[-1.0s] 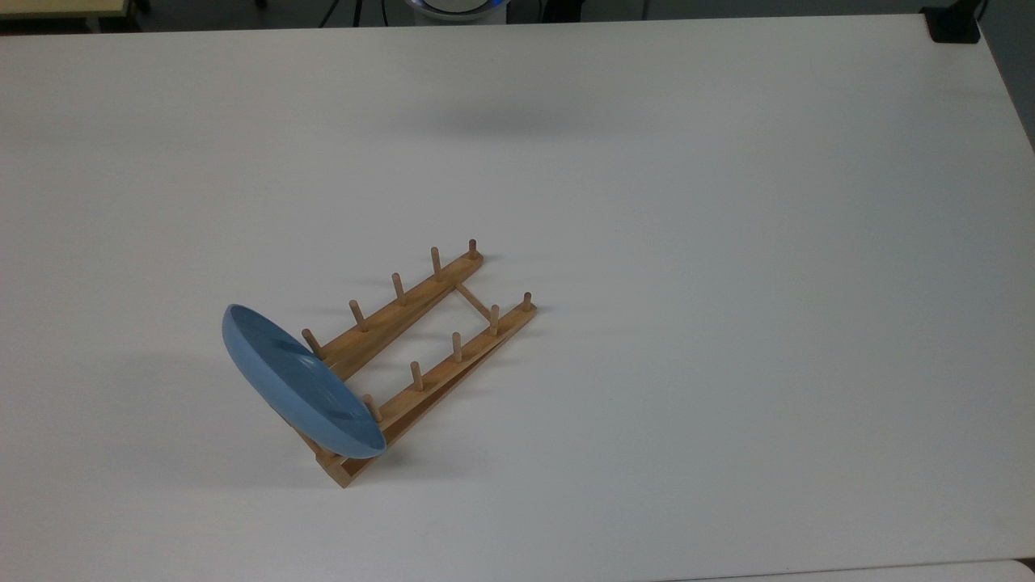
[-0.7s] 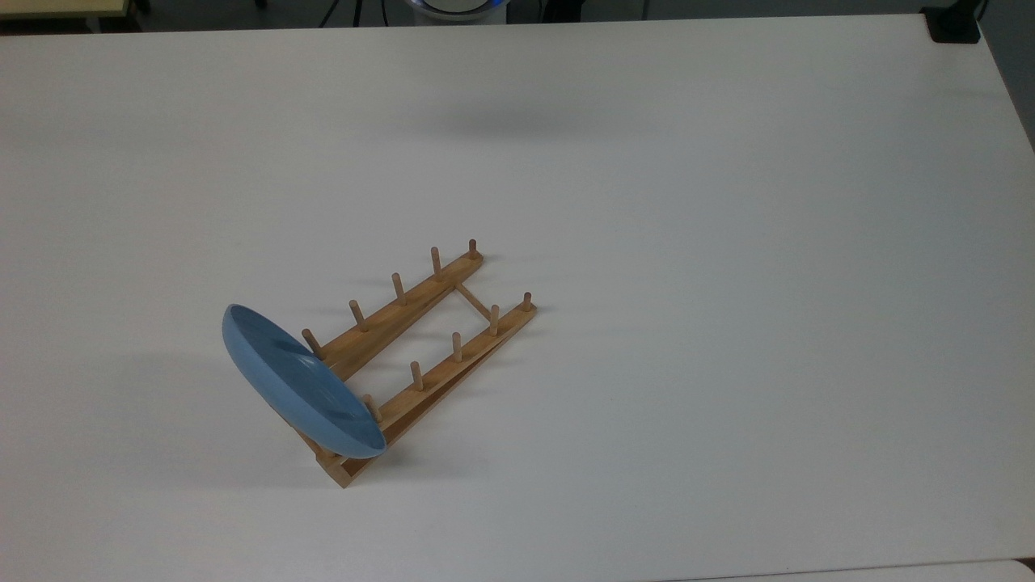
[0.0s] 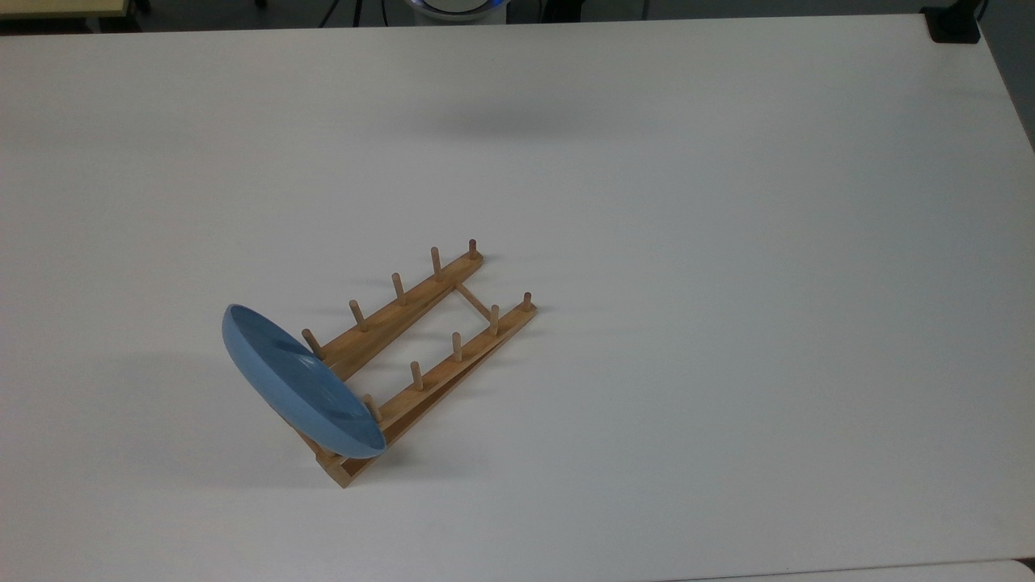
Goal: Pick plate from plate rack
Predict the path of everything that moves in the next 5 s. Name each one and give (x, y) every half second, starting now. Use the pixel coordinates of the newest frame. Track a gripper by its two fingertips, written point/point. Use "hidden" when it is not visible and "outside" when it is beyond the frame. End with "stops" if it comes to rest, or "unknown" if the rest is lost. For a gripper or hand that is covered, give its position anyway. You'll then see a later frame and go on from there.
blue plate: (302, 382) (302, 382) (302, 382) (302, 382) (302, 382) (302, 382) (292, 388) (288, 328) (296, 181) (334, 182) (355, 198)
gripper: outside outside (246, 59)/(340, 43) (179, 188)/(277, 184) (184, 295)/(274, 303) (219, 327)/(260, 334) (231, 331)/(239, 333) (220, 277)/(228, 278) (223, 131)/(231, 131) (267, 152)/(272, 151) (292, 183)/(299, 182)

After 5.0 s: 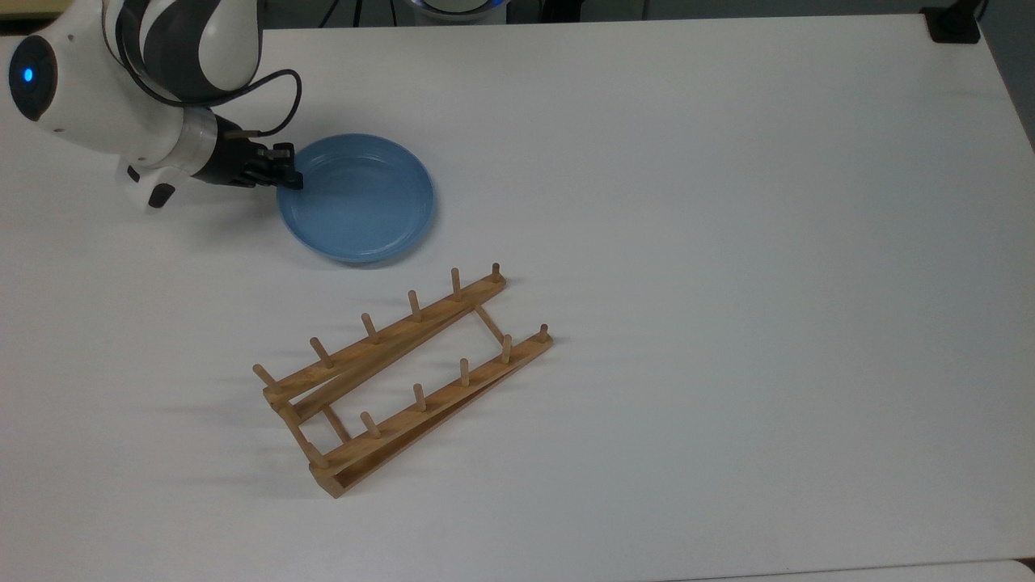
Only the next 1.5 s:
gripper: (293, 184)/(299, 182) (252, 181)/(295, 174) (240, 69)/(316, 70) outside

